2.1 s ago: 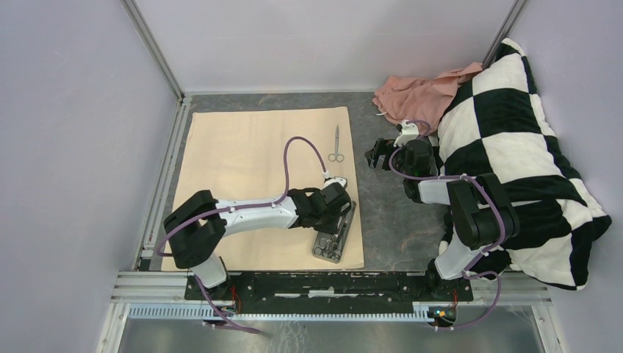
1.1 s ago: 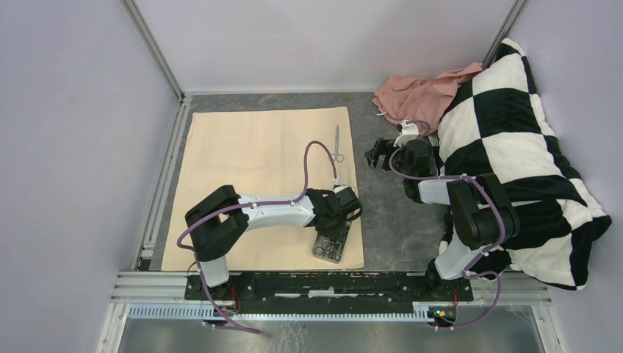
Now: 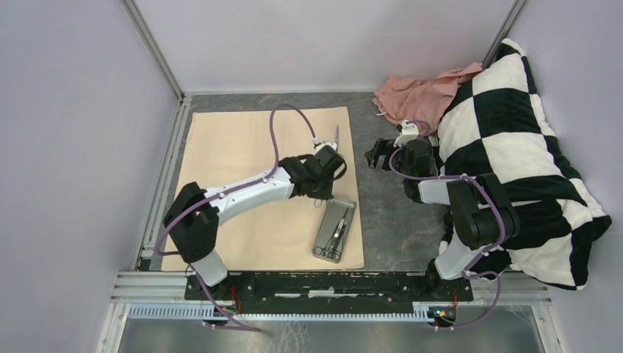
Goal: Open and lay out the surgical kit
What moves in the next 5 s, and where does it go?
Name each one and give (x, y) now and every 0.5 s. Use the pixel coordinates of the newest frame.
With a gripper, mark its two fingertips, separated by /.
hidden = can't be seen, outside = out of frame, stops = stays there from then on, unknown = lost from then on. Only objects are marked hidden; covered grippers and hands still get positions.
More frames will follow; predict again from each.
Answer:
small steel forceps: (320, 194) (323, 146) (321, 145) stops
robot's left gripper: (325, 194)/(327, 195) (323, 145)/(324, 146) (320, 143)/(322, 143) (319, 148)/(320, 148) (320, 149)/(320, 149) (308, 142)/(324, 144) (308, 206)/(326, 211) (331, 229)/(342, 234) (333, 237)/(342, 242) (336, 239)/(337, 239) (334, 233)/(336, 233)

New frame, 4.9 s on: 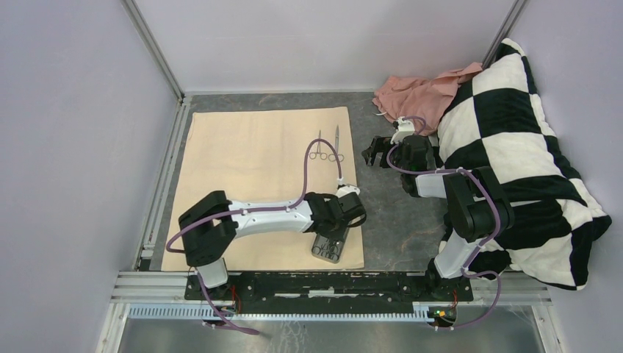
steel surgical scissors: (331, 237) (312, 200) (304, 178) (303, 177) (305, 179) (307, 181) (309, 183) (310, 188) (301, 203) (294, 199) (292, 181)
robot's left gripper: (335, 234)/(336, 235) (313, 201)/(315, 201) (302, 175)/(303, 175) (306, 177)/(307, 177) (305, 177)/(306, 177) (293, 176)/(304, 174) (292, 177)/(305, 178) (304, 174)/(305, 186) (310, 199)/(297, 213) (303, 206)/(298, 213) (304, 180)/(304, 180)
robot's right gripper: (363, 152)/(384, 150) (339, 152)/(354, 148) (307, 159)/(312, 155) (299, 162)/(300, 160) (299, 162)/(299, 162) (302, 163)/(302, 163) (302, 166)/(302, 166) (302, 171)/(302, 171) (290, 192)/(290, 192) (282, 190)/(282, 190) (289, 165)/(286, 157)

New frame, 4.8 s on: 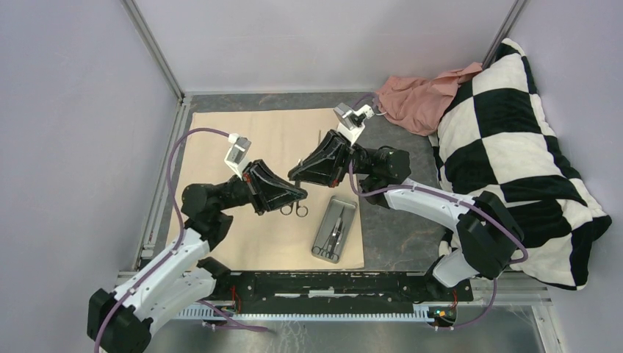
steel surgical scissors: (296, 191) (277, 169) (261, 166) (263, 172) (264, 175) (267, 176) (285, 162) (283, 164) (283, 165) (281, 160) (277, 148)
robot's left gripper: (307, 194)/(307, 194) (281, 162)/(281, 162) (265, 163)/(265, 163) (267, 170)/(267, 170) (267, 171)/(267, 171) (259, 178)/(274, 161) (266, 173)/(278, 158) (279, 163)/(282, 158) (280, 164)/(283, 159) (283, 161)/(283, 161) (272, 146)/(272, 146)
robot's right gripper: (289, 173)/(289, 173) (297, 158)/(302, 147) (279, 201)/(289, 177) (275, 188)/(282, 177) (270, 183)/(274, 177) (274, 180)/(274, 180) (287, 174)/(287, 174) (285, 176)/(285, 176) (286, 176)/(286, 176) (286, 176)/(286, 176) (304, 173)/(322, 160)

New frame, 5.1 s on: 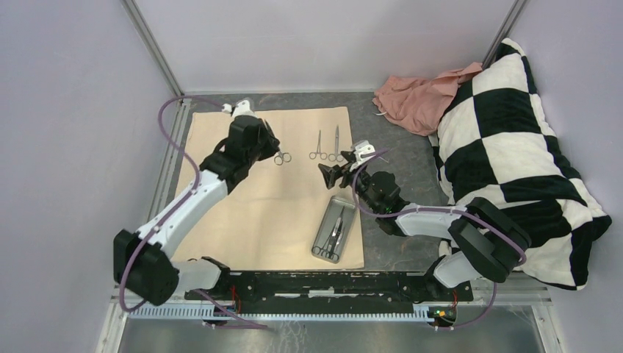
steel surgical scissors: (275, 145) (288, 144) (301, 144) stops
robot's left gripper: (276, 142)/(276, 142) (298, 135)/(298, 135) (305, 139)/(305, 139) (305, 141)/(305, 141) (300, 142)/(305, 142) (283, 159)/(301, 158) (324, 213)/(337, 216) (337, 221)/(344, 223) (339, 224)/(345, 227) (341, 217)/(348, 220) (340, 217)/(345, 218)
robot's right gripper: (317, 165)/(338, 153) (348, 160)/(373, 150) (348, 164)/(371, 155) (346, 166)/(368, 156) (345, 165)/(367, 156) (346, 166)/(367, 156) (349, 163)/(372, 154) stops

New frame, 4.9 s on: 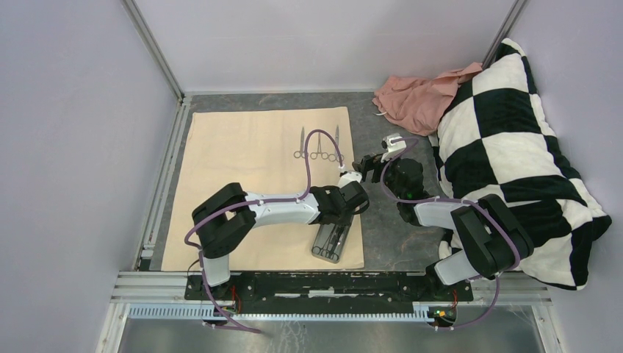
robot's left gripper: (342, 217)/(344, 218) (337, 218)/(344, 220) (335, 217)/(342, 220) (328, 225)/(336, 228) (323, 232)/(327, 234) (327, 231)/(332, 233) (328, 232)/(334, 235) (330, 233)/(337, 237) (334, 234)/(334, 234) (331, 230)/(331, 230) (330, 228)/(333, 230)

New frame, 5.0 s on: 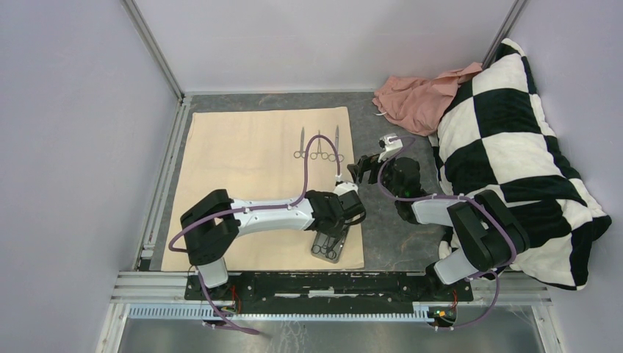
robot's left gripper: (329, 228)/(333, 230) (321, 238)/(331, 242) (320, 245)/(338, 254) (321, 243)/(335, 251) (321, 241)/(334, 249) (321, 240)/(332, 247) (321, 236)/(332, 241) (325, 224)/(333, 228) (330, 225)/(335, 228) (330, 225)/(336, 228) (338, 217)/(345, 221)

